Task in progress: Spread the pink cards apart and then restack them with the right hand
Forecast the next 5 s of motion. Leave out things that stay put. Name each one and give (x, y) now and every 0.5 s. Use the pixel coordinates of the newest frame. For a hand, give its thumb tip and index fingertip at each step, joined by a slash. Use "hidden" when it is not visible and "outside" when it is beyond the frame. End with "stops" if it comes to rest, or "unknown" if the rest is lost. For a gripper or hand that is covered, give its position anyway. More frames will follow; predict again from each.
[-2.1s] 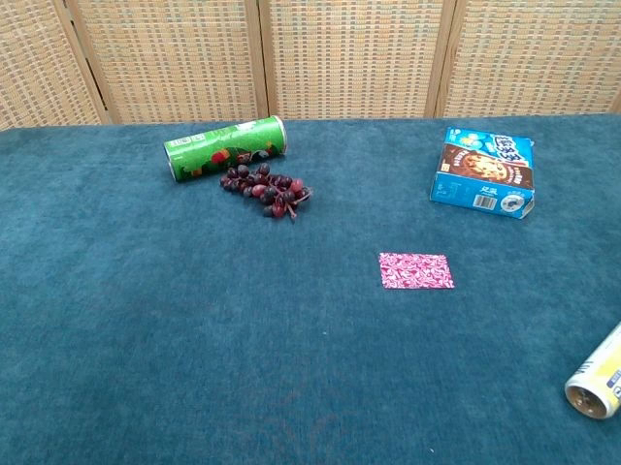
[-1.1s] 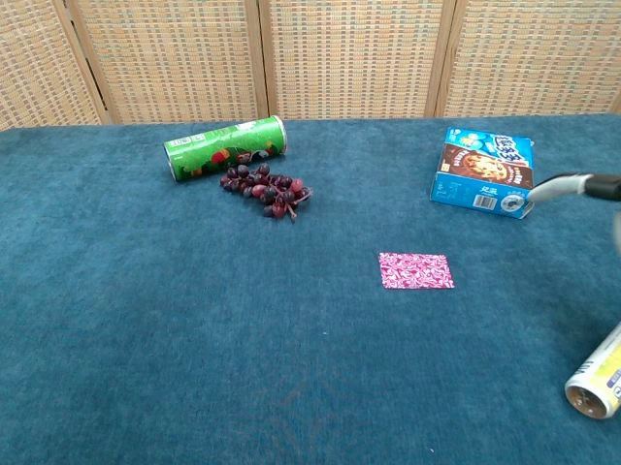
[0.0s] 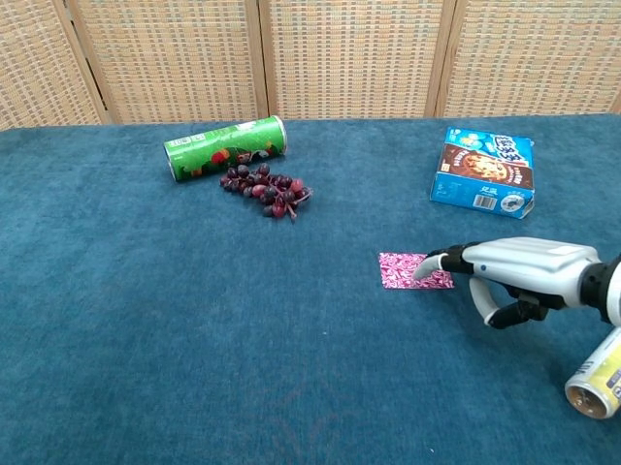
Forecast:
pink patterned card: (416, 270) (408, 293) (395, 336) stops
pink patterned card: hidden (410, 283) (410, 283) (411, 283) (414, 279) (444, 255) (474, 240) stops
five-fingered robot hand: (475, 281)/(416, 276) (473, 310)/(408, 309) (466, 328)/(389, 325) (468, 285)/(403, 281) (472, 292)/(414, 288) (496, 270)/(442, 262) (518, 258)/(469, 238) (494, 277)/(450, 206) (449, 277)/(426, 220) (437, 277)/(427, 249) (434, 285)/(420, 246)

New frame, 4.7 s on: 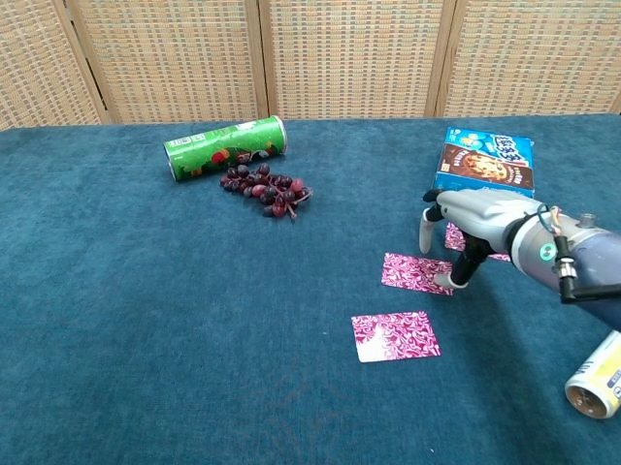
pink patterned card: (417, 274) (417, 274) (417, 274) (417, 274) (416, 273) (416, 273) (415, 273) (412, 271) (411, 266) (400, 275) (391, 297)
five-fingered robot hand: (437, 279)/(425, 251) (432, 289)/(416, 242) (432, 292)/(417, 246) (432, 295)/(418, 251) (430, 295)/(417, 253) (429, 294)/(415, 253) (428, 294)/(414, 254) (426, 293)/(412, 253) (425, 288)/(412, 250) (416, 295)/(400, 257) (409, 318)/(389, 277)

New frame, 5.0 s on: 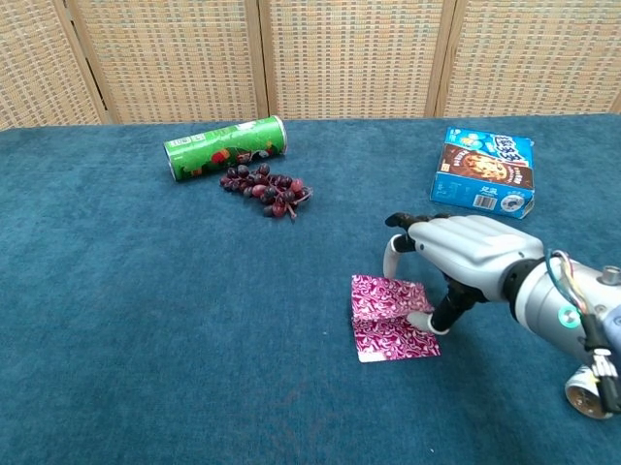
pink patterned card: (391, 297) (403, 325) (412, 330) stops
five-fingered robot hand: (409, 318)/(389, 277) (424, 346)/(400, 302) (433, 349)/(408, 305) (434, 352)/(409, 307) (435, 357)/(407, 303) (433, 330)/(404, 265) (463, 267)/(449, 214) (484, 243)/(477, 197) (484, 251)/(478, 208) (483, 260)/(479, 222) (482, 262)/(479, 225)

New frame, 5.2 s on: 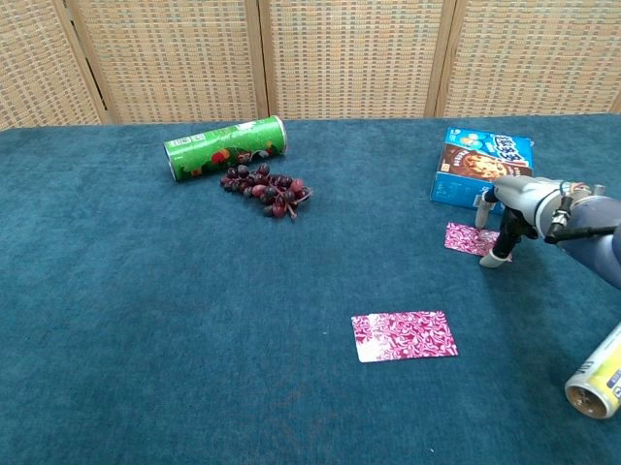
pink patterned card: (478, 241) (478, 242) (478, 242) (478, 242) (478, 242) (478, 243) (474, 240) (458, 243) (433, 263) (410, 299) (398, 321)
five-fingered robot hand: (481, 263)/(479, 227) (480, 263)/(479, 228) (480, 263)/(479, 228) (480, 263)/(479, 228) (480, 262)/(479, 229) (480, 261)/(479, 228) (476, 258)/(476, 225) (463, 261)/(460, 227) (442, 284)/(433, 245) (422, 322)/(408, 278) (410, 345)/(394, 298)

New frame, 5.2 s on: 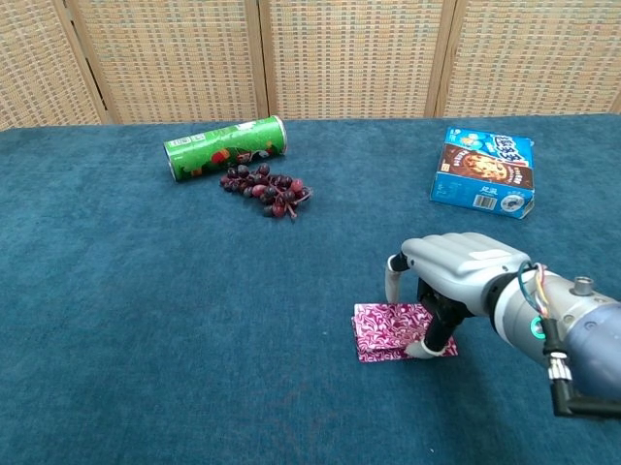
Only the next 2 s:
pink patterned card: (396, 326) (396, 336) (403, 337) stops
five-fingered robot hand: (408, 350)/(392, 302) (408, 360)/(391, 312) (416, 361)/(397, 313) (417, 356)/(393, 302) (415, 296)/(391, 254)

